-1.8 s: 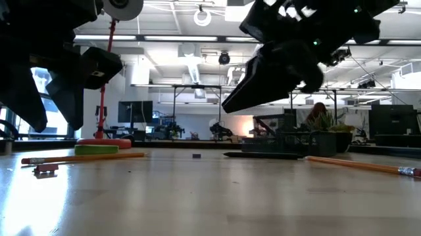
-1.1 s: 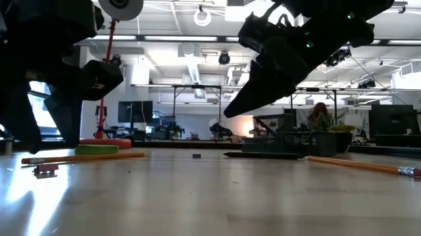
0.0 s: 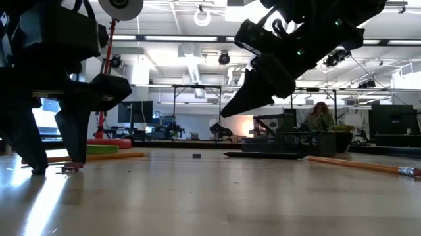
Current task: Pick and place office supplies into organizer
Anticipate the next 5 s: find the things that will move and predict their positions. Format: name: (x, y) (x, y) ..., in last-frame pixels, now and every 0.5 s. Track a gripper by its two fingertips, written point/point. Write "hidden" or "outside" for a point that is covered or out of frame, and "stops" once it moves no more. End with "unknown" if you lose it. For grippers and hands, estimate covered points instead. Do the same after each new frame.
pink binder clip: (71, 167) (74, 167) (79, 167) (82, 167) (87, 166) (95, 166) stops
robot's left gripper: (95, 170)/(71, 177) (100, 167)/(76, 174) (108, 163)/(85, 171) (108, 163)/(86, 171) (106, 163)/(88, 170) (101, 165)/(99, 166) (112, 160)/(109, 160) (114, 160)/(113, 158) (114, 162)/(114, 161) (118, 171)/(118, 171) (121, 159)/(120, 159)

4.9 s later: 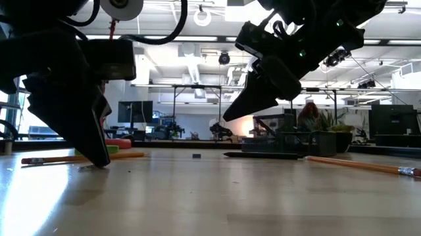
pink binder clip: (95, 165) (96, 165) (92, 165) (86, 166) (87, 166) (91, 165) (105, 167) (122, 168) (122, 168) (113, 167) (107, 166)
robot's left gripper: (119, 165)/(118, 165) (113, 160)/(113, 159) (116, 166)/(116, 165) (117, 162)/(109, 165) (114, 157)/(98, 164) (111, 164)/(96, 170) (130, 164)/(116, 171) (151, 151)/(142, 155) (150, 153)/(150, 151) (146, 172)/(147, 172) (145, 129)/(134, 131)

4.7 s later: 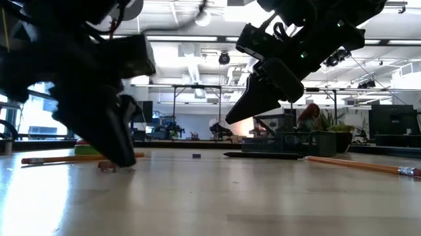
pink binder clip: (107, 166) (107, 166) (106, 167) (105, 167) (103, 167) (101, 168) (94, 169) (90, 170) stops
robot's left gripper: (139, 166)/(134, 167) (150, 125)/(143, 126) (129, 134)/(115, 142) (138, 161)/(125, 167) (119, 172)/(104, 177) (113, 170)/(96, 174) (133, 156)/(118, 160) (135, 158)/(137, 153) (134, 161)/(140, 156) (114, 112)/(120, 109) (113, 161)/(120, 161)
robot's right gripper: (227, 121)/(228, 119) (230, 123)/(230, 121) (226, 120)/(227, 118) (229, 123)/(229, 121) (229, 123)/(229, 121) (228, 122)/(228, 120) (227, 121)/(228, 119) (227, 121)/(228, 119) (228, 123)/(227, 119) (221, 113)/(219, 111) (224, 123)/(222, 120)

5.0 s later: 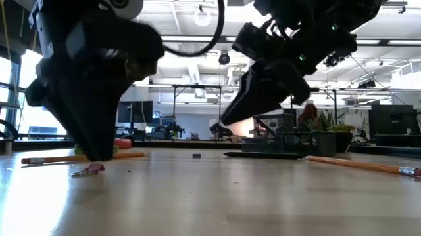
pink binder clip: (90, 170) (81, 170) (72, 172) (70, 172) (70, 172) (70, 172) (70, 172) (73, 172) (74, 171) hidden hidden
robot's left gripper: (113, 161)/(120, 161) (112, 169)/(119, 169) (105, 171)/(110, 172) (142, 82)/(145, 83) (121, 64)/(122, 63) (115, 43)/(111, 39) (122, 35)/(116, 30) (114, 42)/(107, 37) (114, 48)/(107, 43) (115, 53)/(108, 50) (114, 57)/(107, 53)
robot's right gripper: (224, 123)/(222, 120) (225, 128)/(223, 125) (223, 126)/(222, 124) (213, 111)/(214, 115) (143, 97)/(153, 103) (57, 119)/(90, 125) (45, 138)/(77, 141) (39, 159)/(72, 160) (64, 173)/(94, 171) (71, 171)/(97, 167) (82, 169)/(84, 168)

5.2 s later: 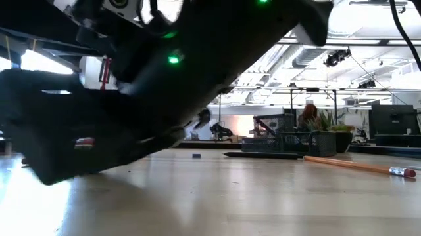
robot's left gripper: (112, 61)/(106, 57) (100, 69)/(93, 64) (123, 63)/(121, 62) (149, 84)/(148, 83) (148, 85)/(147, 84) stops
robot's right gripper: (98, 164)/(99, 163) (229, 82)/(229, 81) (265, 106)/(265, 106) (268, 121)/(268, 120) (265, 121)/(268, 120) (248, 113)/(251, 115) (209, 131)/(212, 132) (196, 147)/(199, 147) (196, 155)/(198, 154) (192, 156)/(193, 156) (192, 151)/(192, 151)

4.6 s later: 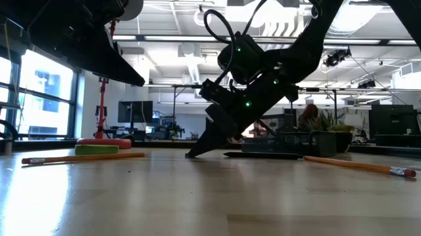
purple binder clip: (189, 155) (188, 155) (187, 155) (185, 155) (186, 155) (186, 155) (197, 150) (227, 136) (247, 129) (253, 133) hidden
robot's right gripper: (192, 156)/(193, 156) (191, 145)/(191, 145) (187, 134)/(188, 134) (185, 146)/(189, 145) (184, 152)/(187, 151) (185, 153)/(185, 153) (187, 150)/(187, 149) (217, 119)/(217, 119) (248, 128)/(248, 128) (253, 132)/(255, 131) (248, 134)/(251, 132)

